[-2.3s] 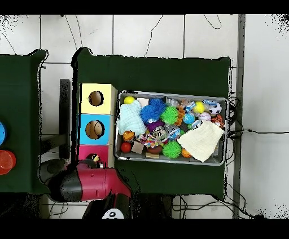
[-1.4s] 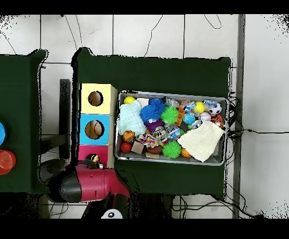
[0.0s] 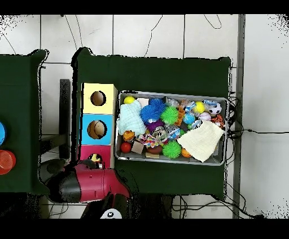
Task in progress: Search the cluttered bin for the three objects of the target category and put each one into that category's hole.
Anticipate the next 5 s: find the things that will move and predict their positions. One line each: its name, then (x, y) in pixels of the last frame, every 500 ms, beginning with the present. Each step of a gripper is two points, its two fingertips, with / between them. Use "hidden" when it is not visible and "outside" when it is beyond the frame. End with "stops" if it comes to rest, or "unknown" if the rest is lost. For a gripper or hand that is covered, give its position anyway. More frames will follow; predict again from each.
gripper: (92, 160)/(101, 160) (92, 159)/(101, 160) (91, 160)/(99, 160) (91, 160)/(99, 160) (90, 160)/(99, 160) (91, 161)/(98, 161) (96, 166)/(98, 166) (96, 165)/(97, 165) (96, 165)/(97, 165) (96, 161)/(97, 162) (98, 160)/(99, 160)

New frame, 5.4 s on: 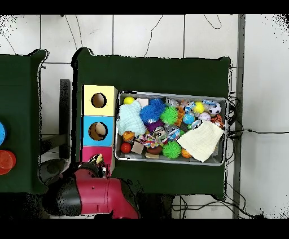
black and yellow penguin toy: (97, 160) (97, 162) (97, 164) (96, 165) (97, 166) (96, 167) (95, 167) (96, 165) (97, 163) stops
gripper: (100, 160)/(101, 161) (101, 165)/(102, 165) (99, 166)/(100, 166) (98, 166)/(99, 167) (99, 168)/(100, 168) (98, 168)/(99, 168) (97, 168)/(98, 168) (98, 167)/(99, 167) (98, 165)/(99, 165) stops

